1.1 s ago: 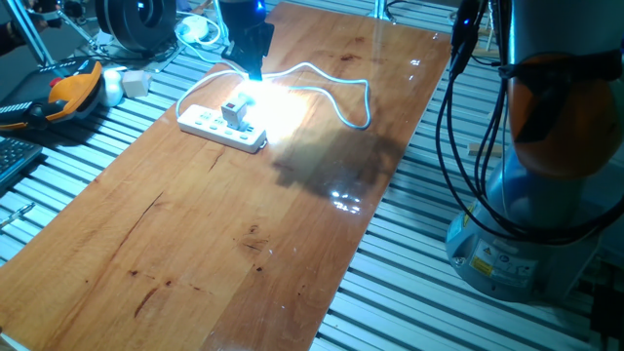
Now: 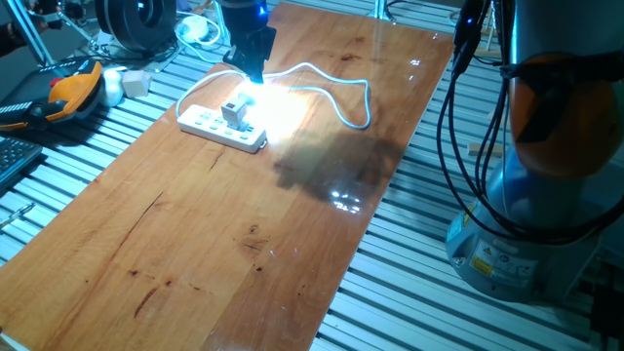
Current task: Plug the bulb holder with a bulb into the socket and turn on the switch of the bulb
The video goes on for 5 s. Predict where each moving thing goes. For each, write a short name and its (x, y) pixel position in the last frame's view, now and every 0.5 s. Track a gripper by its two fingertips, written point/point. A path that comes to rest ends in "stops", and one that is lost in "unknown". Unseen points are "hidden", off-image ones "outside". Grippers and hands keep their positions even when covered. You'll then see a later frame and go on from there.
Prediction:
gripper: (257, 84)/(257, 84) (257, 84)/(257, 84) (257, 85)/(257, 85) (257, 86)/(257, 86) (257, 86)/(257, 86) (258, 86)/(258, 86) (259, 86)/(259, 86) (261, 85)/(261, 85) (266, 82)/(266, 82) stops

